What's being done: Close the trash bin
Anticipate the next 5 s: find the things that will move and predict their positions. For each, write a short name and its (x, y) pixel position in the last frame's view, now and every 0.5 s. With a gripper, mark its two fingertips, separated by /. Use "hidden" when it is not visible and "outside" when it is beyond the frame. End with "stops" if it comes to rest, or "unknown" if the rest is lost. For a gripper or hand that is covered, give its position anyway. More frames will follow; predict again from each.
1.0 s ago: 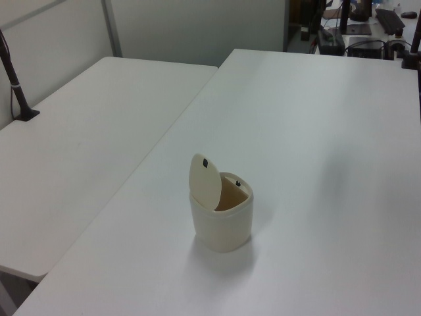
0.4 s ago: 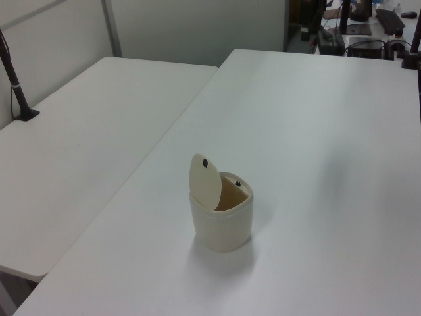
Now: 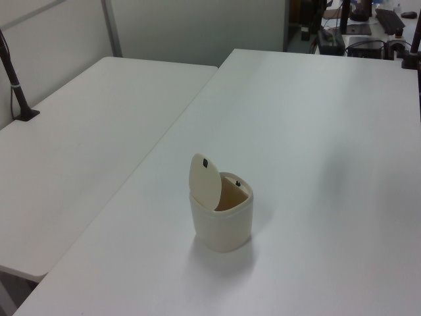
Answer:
gripper: (316, 31)/(306, 41) (316, 33)/(305, 43) (303, 52)/(300, 64) (289, 73)/(304, 86) (288, 89)/(297, 93) (266, 94)/(266, 94) (226, 129)/(227, 129) (206, 139)/(206, 140) (189, 159)/(189, 160) (197, 163)/(197, 164) (208, 169)/(208, 170)

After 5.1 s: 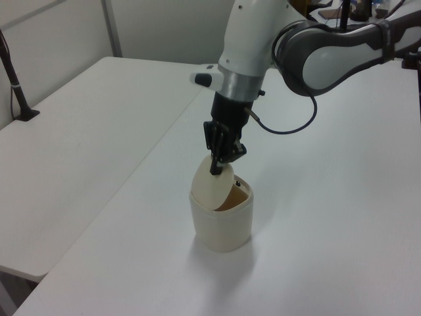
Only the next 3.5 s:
cream trash bin lid: (212, 182) (218, 187) (221, 190) stops
gripper: (214, 173)/(214, 174) (222, 179)/(222, 179) (228, 185)/(229, 185) (230, 186)/(230, 187) (233, 173)/(233, 173) (274, 107)/(275, 107) (306, 65)/(308, 73) (319, 49)/(308, 59)

